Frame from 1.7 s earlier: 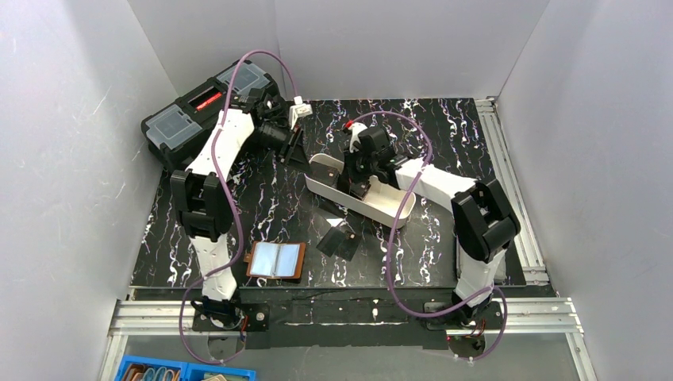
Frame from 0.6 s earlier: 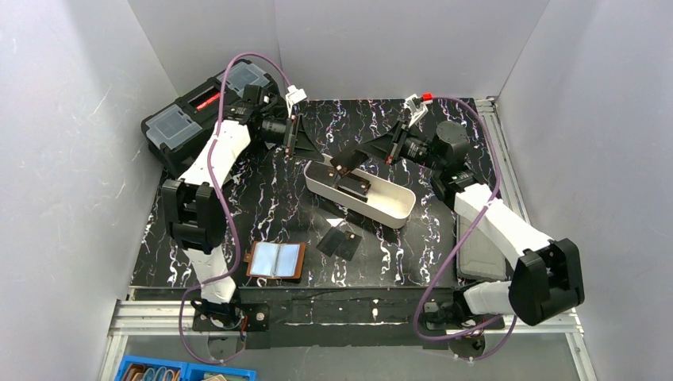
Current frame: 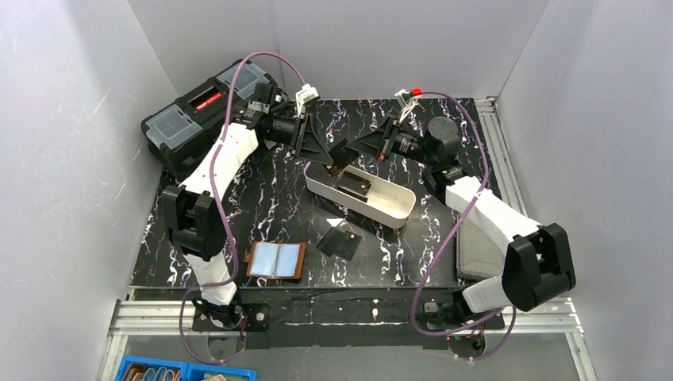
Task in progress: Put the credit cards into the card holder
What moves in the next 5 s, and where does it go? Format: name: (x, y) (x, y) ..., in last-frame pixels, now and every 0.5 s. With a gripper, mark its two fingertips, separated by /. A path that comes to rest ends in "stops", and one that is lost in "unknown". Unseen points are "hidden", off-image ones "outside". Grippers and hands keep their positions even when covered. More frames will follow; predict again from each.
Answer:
black credit card: (341, 158) (340, 158) (339, 157) (339, 157) (338, 157) (336, 156) (334, 155) (333, 154) (333, 156) (327, 181) (299, 228)
robot's left gripper: (335, 161)/(333, 163) (334, 163)/(334, 163) (333, 163)/(333, 163) (333, 163)/(333, 163) (332, 162)/(332, 162) (331, 160)/(331, 160) (327, 156)/(327, 156) (326, 155)/(326, 155) (319, 159)/(323, 165) (261, 196)/(273, 215) (245, 241)/(251, 267)
robot's right gripper: (348, 142)/(348, 142) (346, 141)/(346, 141) (349, 148)/(353, 147) (348, 147)/(348, 147) (341, 146)/(341, 146) (340, 147)/(340, 147) (343, 156)/(344, 156) (342, 155)/(342, 155) (345, 156)/(345, 156) (332, 201)/(332, 201) (300, 235)/(300, 235)

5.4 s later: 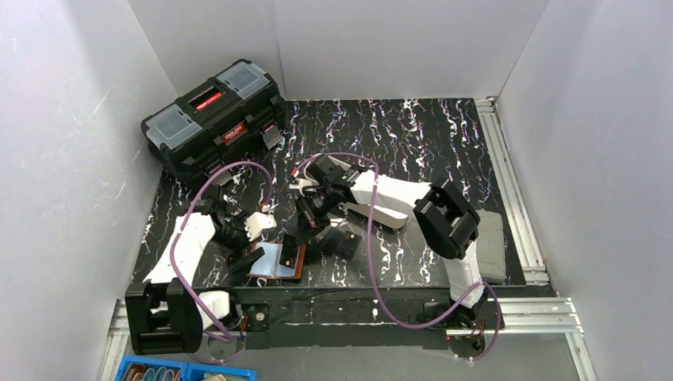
black credit card: (289, 251) (291, 260) (300, 262) (315, 240) (313, 235) (312, 235) (311, 236) (310, 238) (310, 238) (307, 241) (305, 241)
brown card holder with blue sleeves: (276, 260) (276, 260) (280, 260) (302, 245) stops
robot's left gripper: (242, 245)/(249, 271) (239, 240)/(246, 266) (249, 237)/(251, 264) (272, 224)/(272, 250) (250, 218)/(255, 243) (263, 221)/(267, 246) (270, 223)/(273, 248) stops
robot's right gripper: (296, 244)/(296, 244) (297, 255)/(297, 255) (311, 255)/(311, 255) (325, 233)/(325, 233) (320, 230)/(320, 230) (319, 232)/(319, 232) (317, 230)/(317, 230) (319, 234)/(319, 234) stops

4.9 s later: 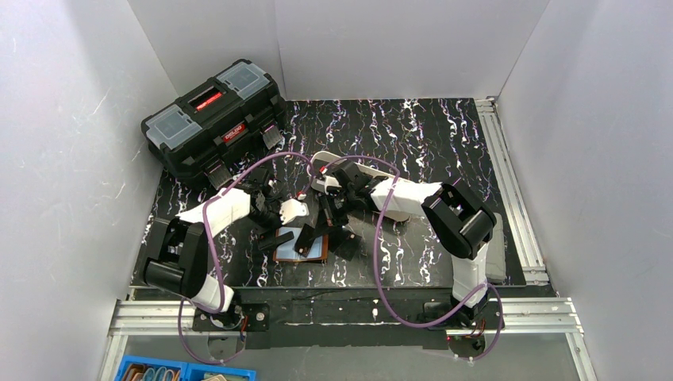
robot's left gripper: (270, 224)/(274, 250) (270, 224)/(274, 250) (270, 224)/(274, 250) (271, 224)/(274, 250) (271, 225)/(275, 251) (272, 226)/(276, 251) (272, 226)/(276, 251) (276, 217)/(282, 242) (259, 222)/(268, 247) (264, 198)/(272, 225) (268, 212)/(272, 241)
robot's right gripper: (314, 235)/(314, 235) (312, 239)/(312, 239) (313, 245)/(313, 245) (308, 243)/(308, 243) (308, 243)/(313, 243) (306, 239)/(311, 238) (305, 239)/(309, 239) (302, 236)/(308, 236) (306, 233)/(316, 232) (306, 213)/(326, 207) (330, 216)/(353, 213)

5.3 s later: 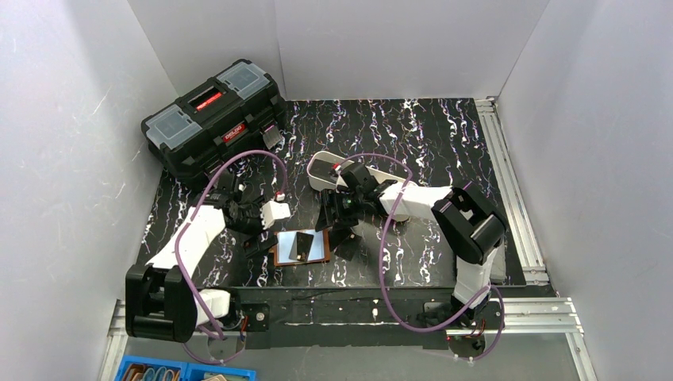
black credit card: (302, 246) (298, 248) (295, 249) (293, 249) (290, 247) (290, 248) (290, 248) (290, 248) (290, 248) (290, 244) (290, 240)
brown card holder with blue sleeves: (301, 247) (298, 249) (294, 249) (292, 249) (287, 248) (288, 249) (284, 249) (284, 249) (285, 249) (286, 245) (287, 241)
robot's right gripper: (316, 228)/(332, 229) (310, 233)/(324, 233) (310, 234)/(319, 234) (305, 236)/(317, 235) (300, 233)/(309, 232) (306, 236)/(306, 236) (306, 235)/(317, 234) (307, 239)/(320, 239) (301, 241)/(312, 241) (297, 243)/(305, 244) (301, 243)/(301, 243)

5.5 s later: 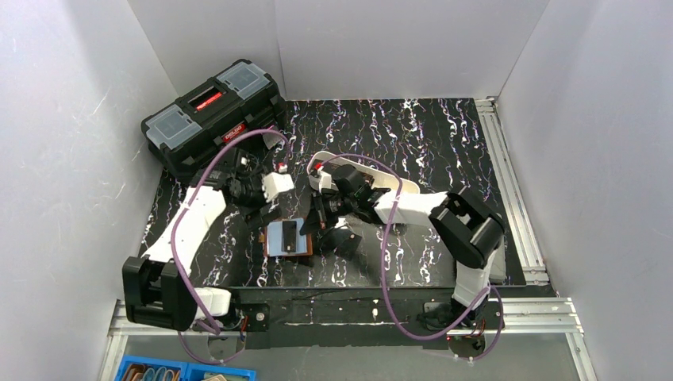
black credit card: (289, 237) (290, 239) (290, 242) (288, 237) (288, 234) (287, 229) (286, 226) stops
brown card holder with blue sleeves: (288, 238) (289, 239) (289, 241) (288, 237) (288, 233) (288, 228) (285, 224) (288, 226) stops
robot's left gripper: (260, 196)/(267, 224) (271, 190)/(281, 216) (278, 191)/(288, 217) (275, 200)/(285, 226) (269, 190)/(281, 218) (286, 203)/(297, 230) (286, 201)/(298, 229) (279, 197)/(293, 225) (273, 196)/(289, 223) (274, 196)/(289, 224) (285, 199)/(301, 224)
robot's right gripper: (301, 232)/(301, 232) (302, 231)/(302, 231) (302, 235)/(302, 235) (301, 236)/(301, 236) (302, 231)/(302, 231) (301, 226)/(301, 226) (299, 220)/(299, 220) (298, 217)/(298, 217) (303, 222)/(303, 222) (308, 219)/(308, 219) (308, 219)/(308, 219)

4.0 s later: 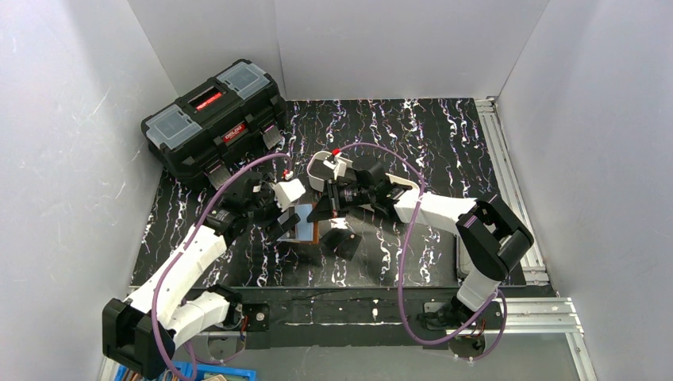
black credit card: (291, 224) (291, 224) (287, 223) (288, 228) (289, 234) (291, 238) (292, 241) (293, 245) (293, 245) (293, 245) hidden
brown card holder with blue sleeves: (293, 223) (293, 223) (291, 222) (296, 227) (301, 233) (302, 237) (304, 242) stops
robot's left gripper: (273, 197)/(288, 225) (285, 193)/(301, 219) (281, 203)/(297, 228) (275, 201)/(291, 227) (277, 207)/(292, 233) (265, 209)/(282, 231) (257, 229)/(273, 247) (253, 226)/(270, 238) (252, 226)/(269, 239) (250, 233)/(268, 242) (243, 235)/(262, 243)
robot's right gripper: (308, 219)/(308, 219) (308, 219)/(308, 219) (306, 218)/(306, 218) (309, 217)/(309, 217) (315, 229)/(315, 229) (317, 238)/(327, 239) (303, 213)/(323, 203) (319, 238)/(335, 227) (316, 239)/(331, 229) (287, 251)/(306, 228) (277, 253)/(292, 228)

